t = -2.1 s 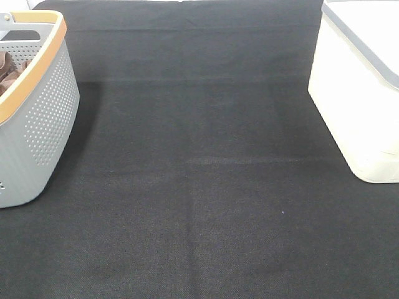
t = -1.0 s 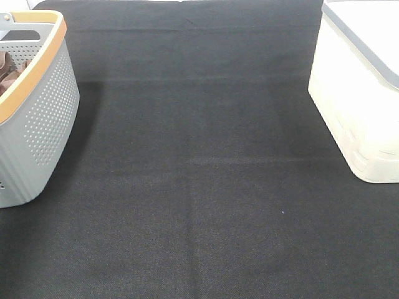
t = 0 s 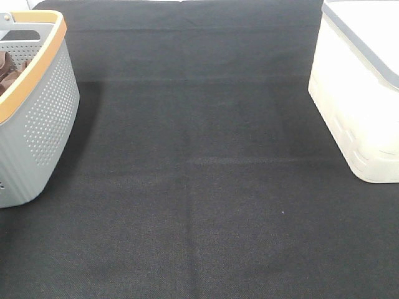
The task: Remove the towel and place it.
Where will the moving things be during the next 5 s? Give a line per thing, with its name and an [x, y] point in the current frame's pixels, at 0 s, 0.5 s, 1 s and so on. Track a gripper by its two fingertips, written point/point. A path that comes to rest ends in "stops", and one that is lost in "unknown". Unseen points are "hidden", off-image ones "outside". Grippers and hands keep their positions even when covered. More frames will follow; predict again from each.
brown towel: [5, 83] [5, 83] [5, 83] [5, 83] [5, 82] [9, 70] [17, 49] [24, 28] [97, 37] [174, 49] [199, 62]
right gripper: outside outside outside outside outside outside outside outside outside [266, 36]/[287, 20] [233, 41]/[259, 19]

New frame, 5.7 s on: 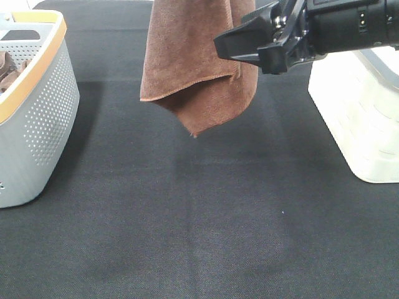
brown towel: [199, 59] [210, 63] [209, 64] [210, 66] [214, 75] [221, 84] [212, 77] [204, 70] [204, 69] [210, 73] [215, 77]
right gripper: [216, 48]/[241, 25] [217, 54]/[242, 34] [223, 51]/[248, 34] [226, 55]/[244, 43] [244, 80]/[249, 73] [267, 115]/[266, 108] outside outside outside outside [274, 57]/[278, 55]

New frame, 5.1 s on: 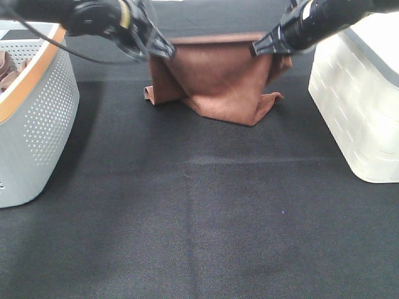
brown towel: [217, 78] [221, 108] [213, 122] [206, 147] [190, 174] [186, 181] stops
left gripper: [148, 57]/[152, 55] [148, 118]/[153, 117] [132, 153]/[137, 153] [114, 196]/[120, 196] [73, 217]/[86, 223] [75, 166]/[92, 176] [94, 90]/[113, 102] outside outside outside outside
right gripper: [274, 57]/[278, 55] [279, 105]/[284, 104] [275, 135]/[281, 135] [278, 171]/[285, 170] [288, 186]/[311, 184] [294, 155]/[326, 154] [298, 109]/[337, 108] outside outside outside outside

